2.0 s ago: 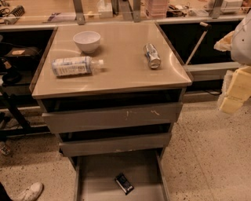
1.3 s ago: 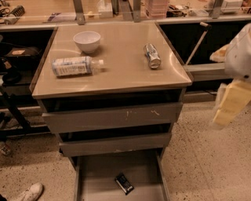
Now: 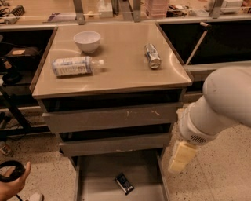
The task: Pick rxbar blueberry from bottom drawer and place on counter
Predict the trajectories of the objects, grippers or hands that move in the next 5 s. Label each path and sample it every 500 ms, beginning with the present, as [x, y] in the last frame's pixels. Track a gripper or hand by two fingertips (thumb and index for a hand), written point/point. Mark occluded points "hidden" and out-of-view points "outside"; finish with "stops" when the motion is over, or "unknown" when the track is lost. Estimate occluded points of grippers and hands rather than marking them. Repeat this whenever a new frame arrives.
robot gripper: [172, 172]/[173, 158] [162, 179]/[164, 165] [158, 183]/[160, 168] [151, 193]/[152, 176] [141, 197]/[143, 181] [135, 198]/[137, 182] [134, 199]/[136, 183] [135, 198]/[137, 182] [136, 197]/[138, 182] [130, 199]/[132, 184] [127, 199]/[130, 184]
human hand: [29, 163]/[13, 168] [27, 163]/[13, 167] [8, 151]/[0, 155] [17, 147]/[2, 153] [10, 156]/[1, 160] [6, 162]/[2, 165] [25, 156]/[9, 163] [21, 154]/[8, 161] [2, 146]/[0, 152] outside outside

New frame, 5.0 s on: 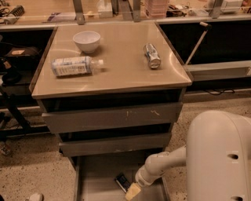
robot gripper: [127, 199]/[130, 184] [126, 199]/[129, 185] [122, 198]/[125, 183] [120, 198]/[125, 183] [116, 199]/[123, 183] [116, 199]/[123, 183] [116, 199]/[124, 183] [115, 199]/[124, 183] [114, 199]/[125, 182] [115, 195]/[125, 183] [118, 188]/[123, 184]
human hand: outside outside outside outside outside outside outside outside [2, 142]/[0, 145] [2, 145]/[0, 148] [4, 147]/[0, 150]

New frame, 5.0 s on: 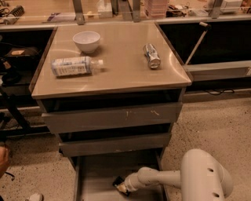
dark blue rxbar snack bar: [122, 186] [120, 193] [120, 193] [122, 191] [123, 188] [125, 183] [127, 178] [128, 170] [129, 165] [129, 157] [125, 147]
robot gripper: [118, 188]/[123, 184] [117, 190]/[121, 186] [117, 189]/[121, 185] [119, 186]/[122, 183] [120, 183]/[123, 180] [122, 177]/[125, 175] [124, 172]/[127, 169] [125, 164]/[127, 161] [126, 158]/[128, 155] [125, 151]/[127, 147] [122, 141]/[124, 137]

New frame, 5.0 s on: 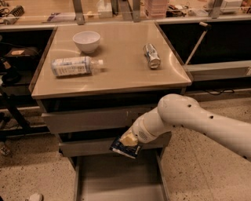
dark blue rxbar snack bar: [125, 147] [125, 147] [126, 137] [127, 123] [129, 110] [128, 102] [130, 84] [128, 75] [125, 68] [123, 63] [123, 62]
robot gripper: [122, 141]/[124, 137] [121, 141]/[124, 137] [122, 131]/[124, 127] [123, 116]/[125, 113] [124, 102]/[126, 98] [123, 95]/[126, 91] [126, 77]/[128, 73] [124, 67]/[126, 63] [121, 59]/[123, 57] [119, 55]/[121, 52] [118, 54]/[121, 51]

